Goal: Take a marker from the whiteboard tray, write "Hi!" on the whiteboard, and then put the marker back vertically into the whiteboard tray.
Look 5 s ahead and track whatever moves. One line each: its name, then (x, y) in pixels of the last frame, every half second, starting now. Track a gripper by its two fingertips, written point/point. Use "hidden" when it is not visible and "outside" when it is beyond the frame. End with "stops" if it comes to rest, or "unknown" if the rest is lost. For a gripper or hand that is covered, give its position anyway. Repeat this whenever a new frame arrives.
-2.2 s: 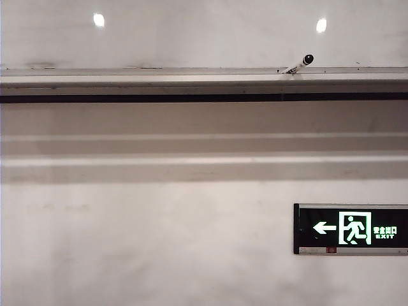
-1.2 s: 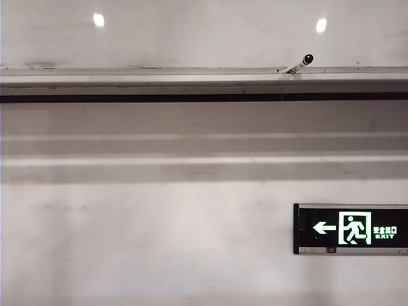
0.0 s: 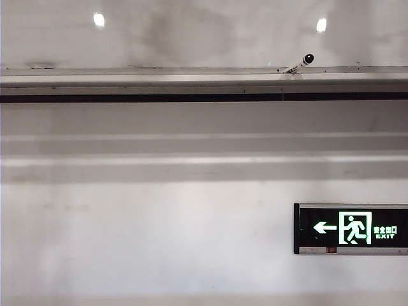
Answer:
robot's right gripper: outside outside outside outside outside outside (283, 10)/(321, 25) (277, 26)/(313, 38) (274, 48)/(310, 59) (284, 60)/(308, 66) (291, 67)/(301, 70)

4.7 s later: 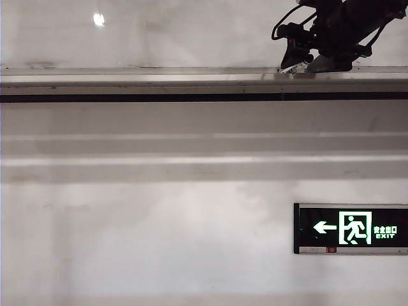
white marker with black end: (298, 65) (298, 64) (300, 51) (306, 7) hidden hidden hidden hidden hidden hidden hidden
robot's right gripper: (284, 65)/(307, 70) (293, 68)/(299, 69) (299, 60)/(305, 61) (313, 9)/(319, 11) outside outside outside outside outside outside outside

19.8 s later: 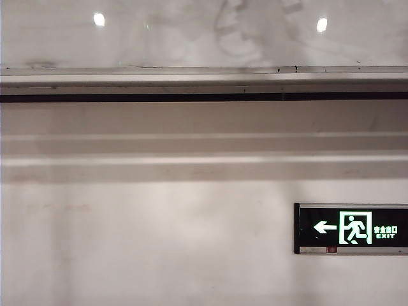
white marker with black end: hidden hidden hidden hidden hidden hidden (324, 43) (312, 61) (307, 64) stops
robot's right gripper: outside outside outside outside outside (317, 19)/(324, 20) (323, 48)/(329, 49) (313, 65)/(319, 66) (308, 69)/(313, 70) (309, 58)/(315, 59) (311, 66)/(317, 67)

